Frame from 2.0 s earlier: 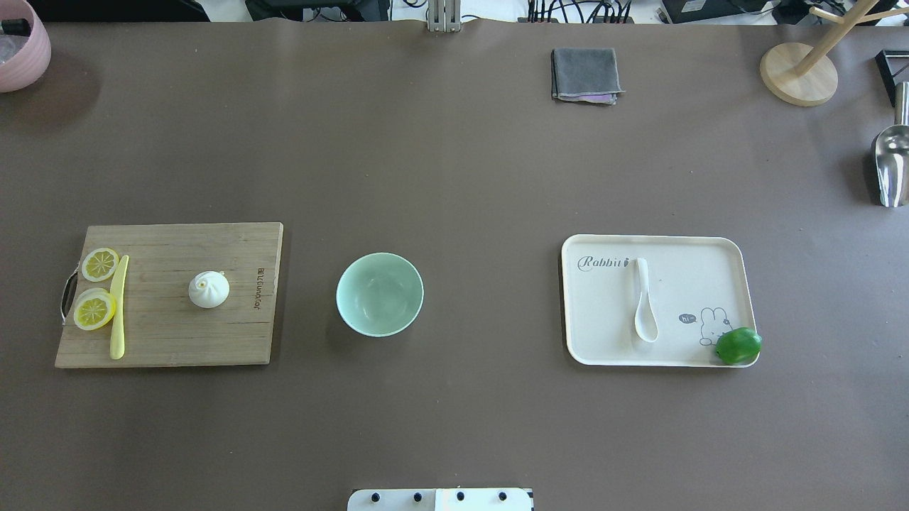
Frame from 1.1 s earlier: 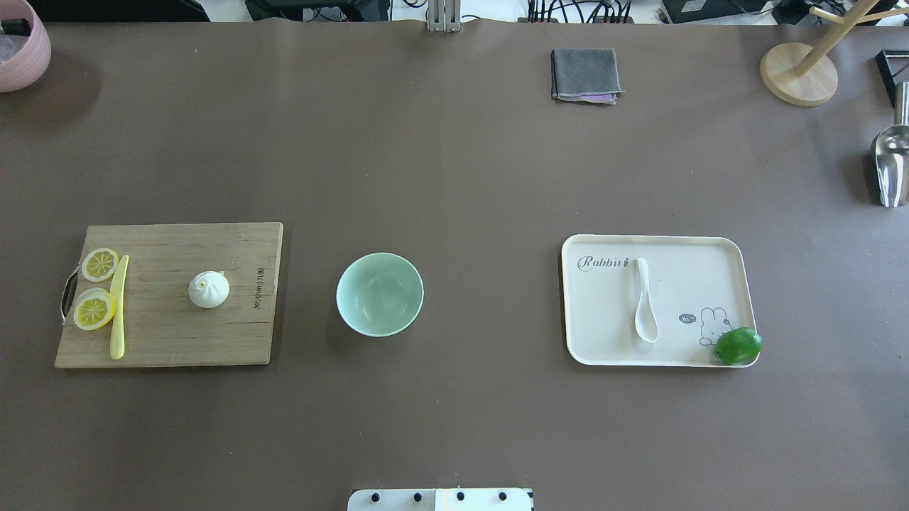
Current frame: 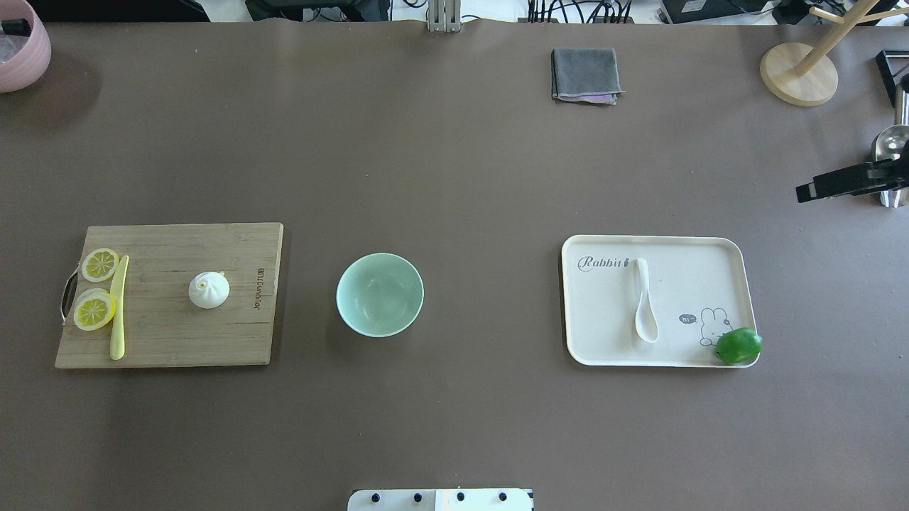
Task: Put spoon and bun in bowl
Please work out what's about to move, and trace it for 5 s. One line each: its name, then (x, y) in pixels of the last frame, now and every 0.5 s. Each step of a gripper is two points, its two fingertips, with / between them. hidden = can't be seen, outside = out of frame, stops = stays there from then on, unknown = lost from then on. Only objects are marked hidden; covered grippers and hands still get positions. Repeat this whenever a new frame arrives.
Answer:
white ceramic spoon: (645, 302) (645, 302) (645, 302) (645, 302) (641, 301) (629, 298) hidden hidden hidden hidden (396, 282)
robot's left gripper: outside outside outside outside outside outside outside outside outside outside (32, 192)/(69, 211)
robot's right gripper: (806, 194)/(855, 187) (675, 229)/(728, 227) (634, 268)/(684, 270) (624, 277)/(664, 280) (630, 278)/(646, 279) (590, 266)/(600, 267) (494, 253)/(503, 257) (407, 255)/(415, 261) (399, 268)/(408, 275) (402, 242)/(442, 265) (500, 228)/(562, 241)

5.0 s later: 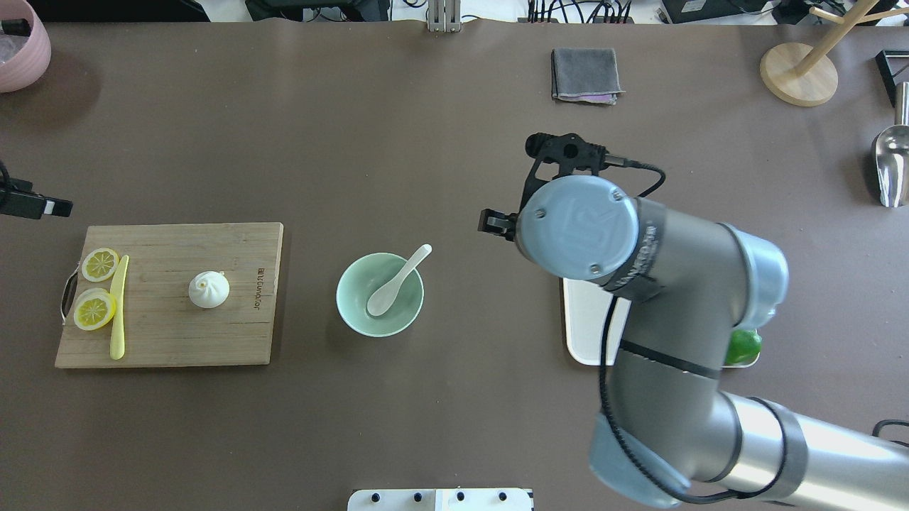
white steamed bun: (209, 290) (209, 290) (209, 290) (209, 290) (225, 279) (311, 269) (359, 280) (367, 297) (368, 307) stops
robot's left gripper: (30, 192)/(67, 211) (123, 215)/(164, 237) (181, 252)/(223, 275) (194, 270)/(226, 289) (218, 267)/(228, 273) (309, 255)/(317, 257) (378, 272)/(388, 274) (366, 269)/(406, 276) (285, 238)/(327, 246) (96, 200)/(133, 220) outside
robot's right gripper: (498, 228)/(559, 242) (632, 204)/(699, 199) (704, 194)/(768, 179) (704, 191)/(766, 177) (704, 191)/(767, 177) (705, 190)/(767, 176) (705, 191)/(767, 176) (707, 190)/(769, 175) (747, 165)/(810, 150) (891, 162)/outside outside

